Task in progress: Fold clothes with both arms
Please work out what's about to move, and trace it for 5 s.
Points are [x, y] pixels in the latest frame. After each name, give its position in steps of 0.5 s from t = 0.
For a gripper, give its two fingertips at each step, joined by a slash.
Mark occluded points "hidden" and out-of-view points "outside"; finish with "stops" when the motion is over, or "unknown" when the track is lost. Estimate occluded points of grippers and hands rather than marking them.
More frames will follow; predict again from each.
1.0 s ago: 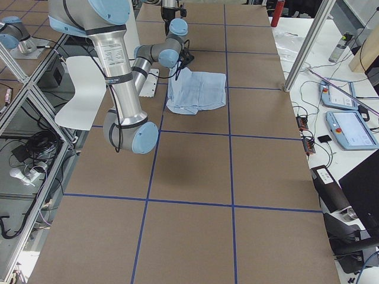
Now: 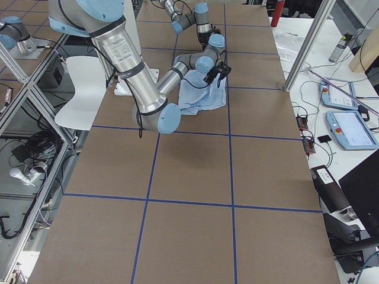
robot's left gripper: [207, 63]/[207, 63] [215, 65]/[215, 65] [218, 67]/[219, 67] [218, 63]/[222, 65] [219, 56]/[223, 58] [218, 52]/[221, 55] [218, 52]/[221, 55] [218, 52]/[222, 54] [228, 38]/[230, 41] [234, 8]/[233, 13] outside
robot's right gripper: [209, 84]/[209, 85] [216, 90]/[216, 90] [219, 89]/[217, 91] [224, 83]/[216, 92] [218, 75]/[212, 85] [214, 79]/[212, 89] [219, 86]/[220, 95] [229, 88]/[231, 97] [246, 95]/[248, 105] [257, 121]/[261, 134] [252, 149]/[259, 166]

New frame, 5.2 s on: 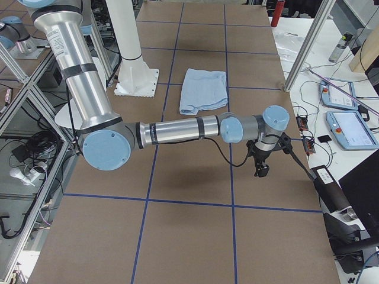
robot's right gripper: [249, 156]/[256, 174] [237, 179]/[243, 199] [229, 186]/[233, 207] [217, 180]/[218, 201] [209, 177]/[206, 198] [209, 175]/[206, 195] stops

